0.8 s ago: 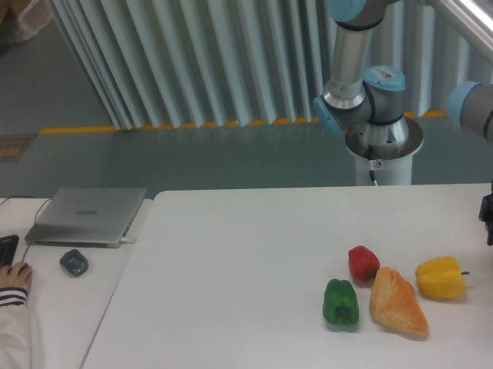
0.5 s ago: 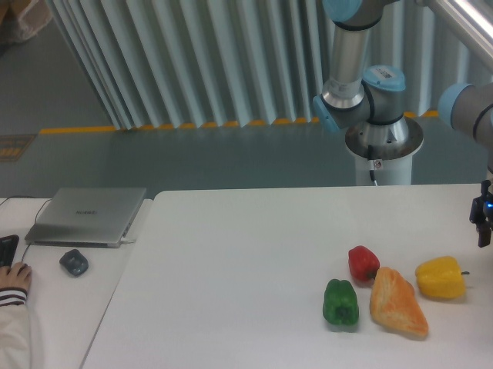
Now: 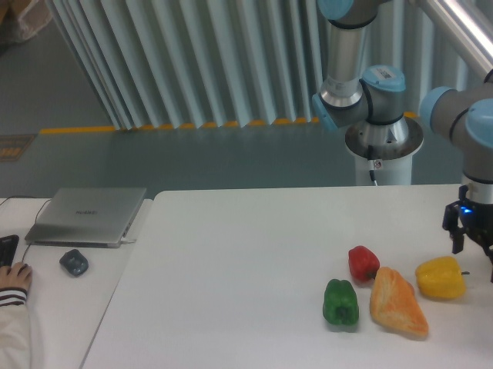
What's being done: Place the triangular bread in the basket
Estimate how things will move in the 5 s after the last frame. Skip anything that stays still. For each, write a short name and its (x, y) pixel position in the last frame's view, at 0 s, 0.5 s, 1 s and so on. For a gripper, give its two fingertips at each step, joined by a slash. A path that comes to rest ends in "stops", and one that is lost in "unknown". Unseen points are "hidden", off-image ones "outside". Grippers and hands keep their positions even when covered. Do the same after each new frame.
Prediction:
triangular bread: (398, 304) (398, 304) (398, 304) (398, 304) (398, 306) (395, 308) (391, 305) (405, 289) (441, 271) (488, 256) hidden
brown egg: hidden hidden hidden hidden hidden hidden (416, 294) (407, 295) (401, 296) stops
gripper: outside/(467, 252) (473, 287)/(430, 265) (432, 293)/(389, 274) (427, 296)/(383, 281) (428, 298)/(385, 284) (412, 295)/(394, 289) (398, 287)/(395, 286) (408, 274)/(406, 273) (463, 249)/(460, 247) outside outside

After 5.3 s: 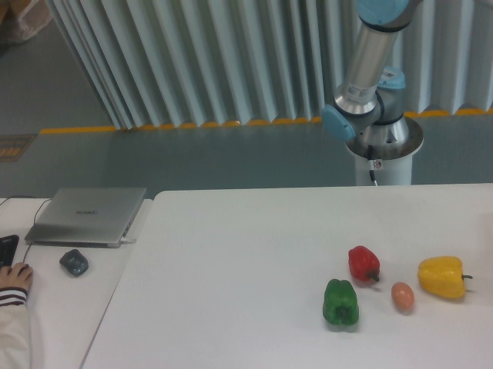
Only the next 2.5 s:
gripper: outside outside outside outside outside outside/(491, 236)

